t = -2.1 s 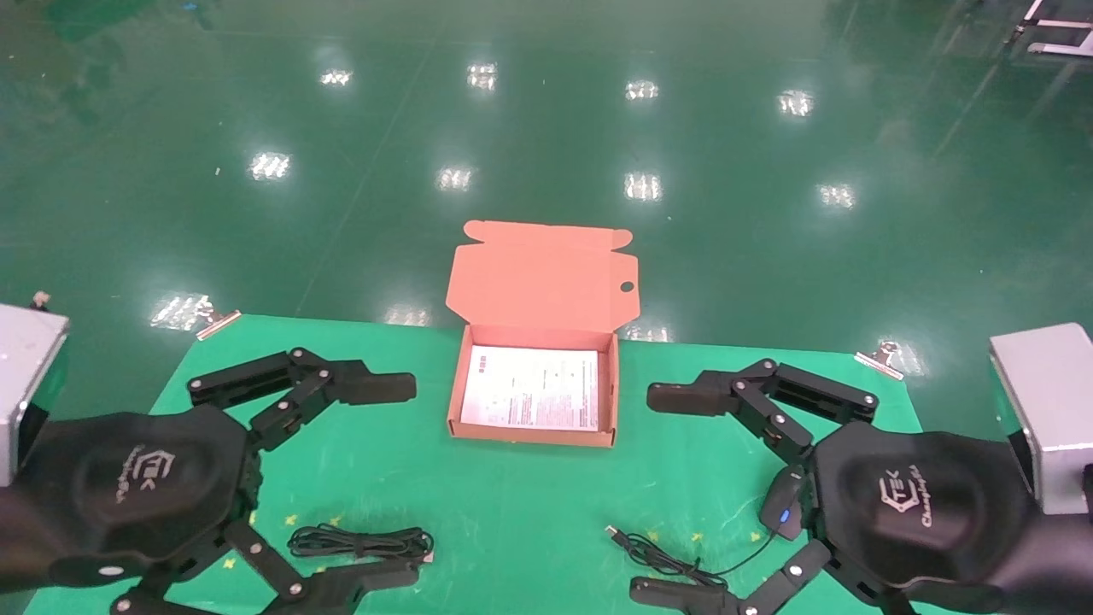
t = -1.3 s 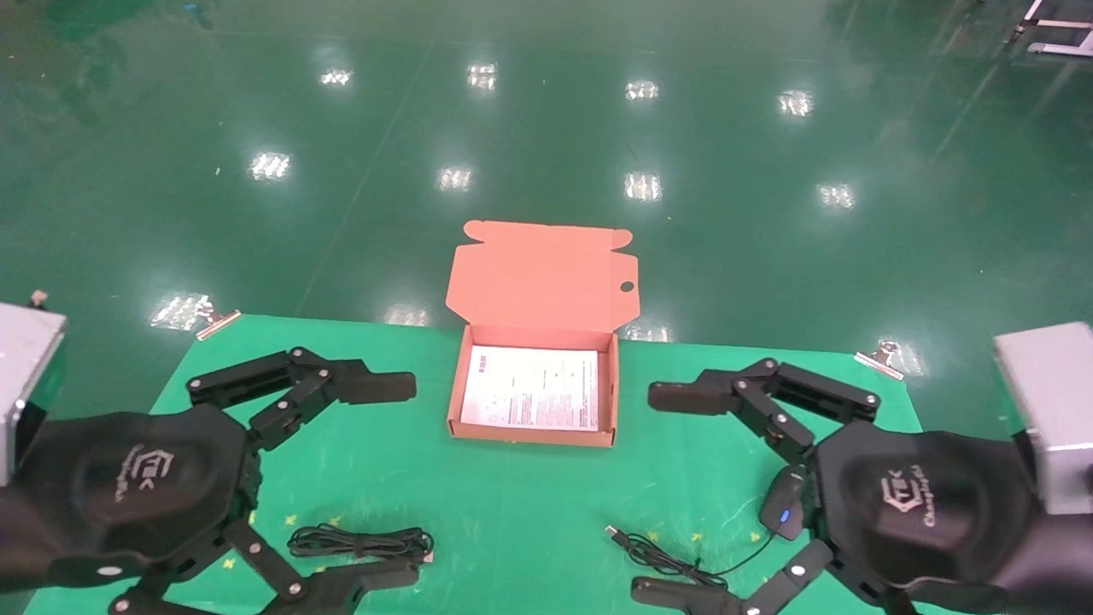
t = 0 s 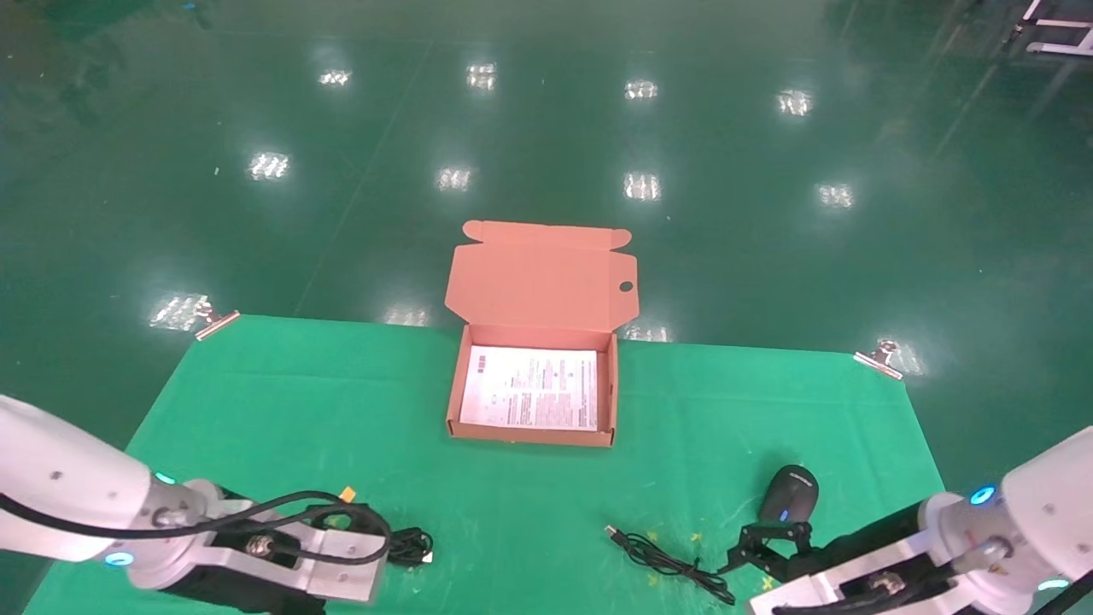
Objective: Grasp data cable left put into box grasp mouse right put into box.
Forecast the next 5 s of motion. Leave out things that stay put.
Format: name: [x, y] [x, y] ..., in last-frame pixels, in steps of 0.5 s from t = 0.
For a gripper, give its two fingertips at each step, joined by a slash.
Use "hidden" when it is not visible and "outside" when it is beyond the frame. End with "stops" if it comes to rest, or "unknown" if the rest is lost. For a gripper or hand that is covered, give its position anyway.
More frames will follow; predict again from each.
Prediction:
coiled black data cable: [360, 543] [360, 543] [360, 543] [360, 543] [360, 543] [360, 543] [360, 543] [360, 545] [352, 478] [381, 258] [401, 162]
black wired mouse: [789, 501] [789, 501] [789, 501] [789, 501] [789, 501] [789, 501] [789, 501] [789, 501] [777, 470] [618, 284] [570, 215]
robot's left gripper: outside/[383, 571] outside/[362, 548] [357, 601]/[360, 531] [362, 591]/[359, 525] [363, 585]/[358, 522] [364, 581]/[360, 525] [366, 571]/[364, 538] [366, 559]/[365, 548] [361, 459]/[360, 451] [384, 288]/[382, 280] [398, 189]/[395, 180]
robot's right gripper: outside/[728, 591] outside/[739, 563] [747, 607]/[721, 533] [707, 613]/[694, 542] [702, 613]/[690, 544] [700, 609]/[690, 549] [694, 596]/[689, 563] [692, 583]/[691, 574] [713, 451]/[713, 446] [645, 248]/[646, 242] [542, 115]/[543, 109]

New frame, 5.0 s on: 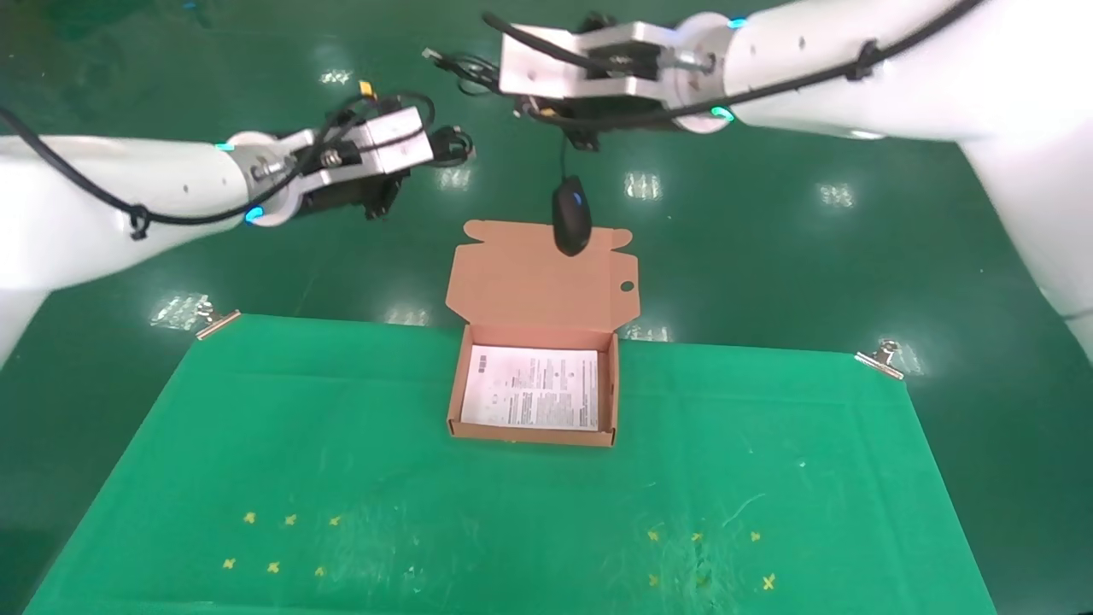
coiled black data cable: [401, 162] [351, 184] [301, 205] [262, 222] [264, 221] [266, 221] [266, 220] [266, 220] [266, 220] [310, 235] [410, 276]
black wired mouse: [570, 215] [550, 245] [530, 274] [513, 304] [509, 337] [505, 370] [507, 389] [512, 399] stops
robot's left gripper: [398, 189]/[395, 180] [369, 188]/[366, 179] [299, 222]/[296, 214] [257, 232]/[253, 224] [255, 233]/[252, 225] [255, 233]/[252, 225] [255, 233]/[252, 225] [255, 233]/[252, 225] [256, 234]/[252, 226] [312, 250]/[309, 242] [418, 291]/[416, 284]
robot's right gripper: [542, 115]/[543, 109] [511, 112]/[511, 105] [494, 190]/[494, 185] [475, 260]/[475, 254] [458, 307]/[459, 302] [468, 330]/[468, 325] [522, 356]/[523, 351] [536, 383]/[538, 378] [538, 383]/[541, 376] [558, 370]/[567, 345] [626, 360]/[645, 312]

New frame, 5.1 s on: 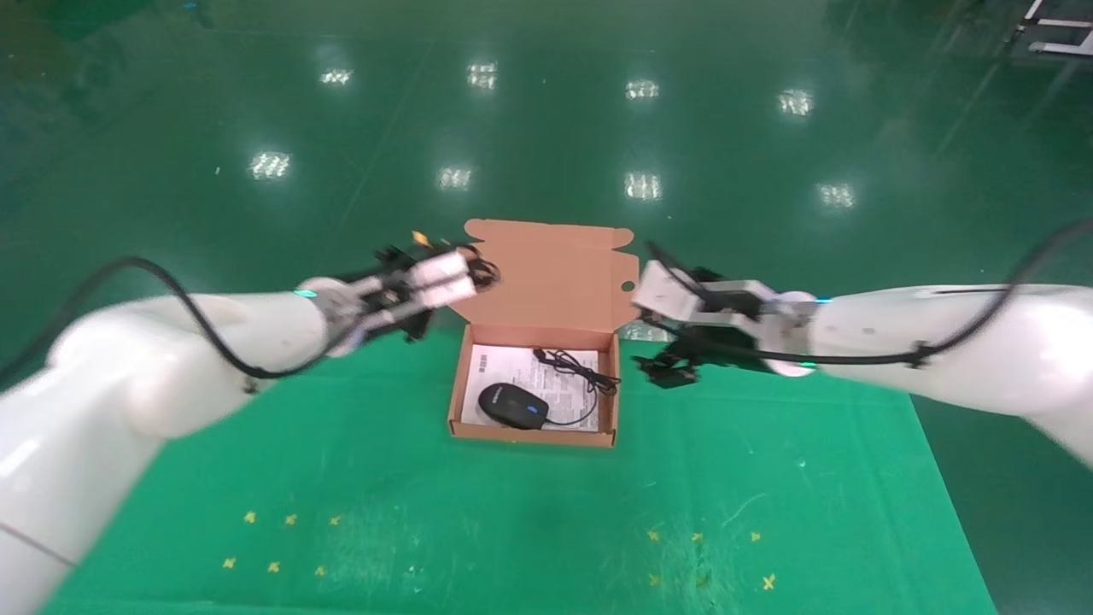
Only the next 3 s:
coiled black data cable: [432, 285] [511, 331] [528, 358] [523, 371] stops
robot's left gripper: [436, 300]/[434, 293] [501, 338]/[500, 331] [519, 362]/[518, 354] [511, 361]/[510, 345] [475, 279]/[463, 243] [458, 266]/[433, 216] [467, 334]/[434, 284]
robot's right gripper: [641, 362]/[661, 310] [705, 373]/[728, 311] [735, 380]/[758, 315] [735, 379]/[758, 314] [734, 330]/[755, 260] [718, 340]/[738, 269] [680, 412]/[702, 342]

